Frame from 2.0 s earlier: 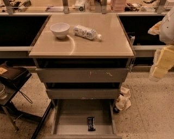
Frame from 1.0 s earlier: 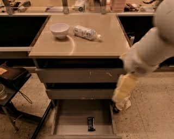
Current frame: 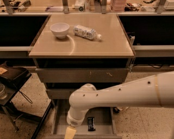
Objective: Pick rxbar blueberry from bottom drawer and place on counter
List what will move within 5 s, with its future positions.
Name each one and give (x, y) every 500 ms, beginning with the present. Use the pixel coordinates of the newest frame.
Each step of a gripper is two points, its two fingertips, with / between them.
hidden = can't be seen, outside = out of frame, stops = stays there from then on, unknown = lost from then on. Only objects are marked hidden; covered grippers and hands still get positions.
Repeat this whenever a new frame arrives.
robot gripper: (68, 138)/(75, 103) (66, 138)/(73, 104) (73, 138)/(82, 104) (83, 130)/(95, 102) (81, 128)/(94, 100) (79, 123)/(93, 99) (77, 119)/(92, 97) (81, 117)/(97, 98) (84, 117)/(101, 101) (87, 117)/(104, 103) (87, 124)/(103, 111)

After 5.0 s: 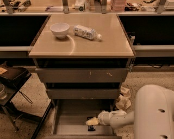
dark blue rxbar: (91, 124) (91, 124) (91, 124) (91, 124) (91, 124) (91, 124) (91, 124) (91, 124) (90, 125) (87, 126) (86, 127)
robot gripper: (87, 124)/(103, 111) (87, 128)/(103, 116) (88, 129)/(103, 117) (86, 129)/(101, 118) (84, 130)/(100, 118) (82, 130)/(98, 119) (81, 128)/(96, 119) (80, 131)/(96, 120) (82, 129)/(93, 122) (84, 127)/(89, 124) (86, 126)/(88, 125)

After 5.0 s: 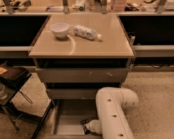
dark blue rxbar: (86, 127) (90, 122) (99, 112) (108, 100) (112, 86) (109, 78) (108, 75) (117, 58) (118, 35) (116, 9) (112, 2)
robot gripper: (86, 126)/(88, 125) (90, 120)/(92, 119) (100, 111)/(102, 110) (109, 99)/(110, 97) (113, 83)/(114, 81) (110, 74)/(111, 72) (108, 72)/(110, 69) (117, 55)/(118, 52) (119, 33)/(120, 31) (117, 8)/(118, 8) (113, 0)/(114, 0)

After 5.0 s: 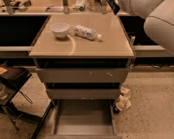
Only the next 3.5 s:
dark blue rxbar: (112, 2) (105, 16) (101, 30) (98, 39) (97, 33) (97, 29) (97, 30) (100, 41)
robot gripper: (113, 0)/(114, 0) (105, 12)/(106, 10) (100, 25)/(102, 23) (97, 34)/(98, 32) (95, 29)/(97, 27) (95, 25)/(97, 23) (95, 24)/(98, 23) (88, 30)/(106, 25)

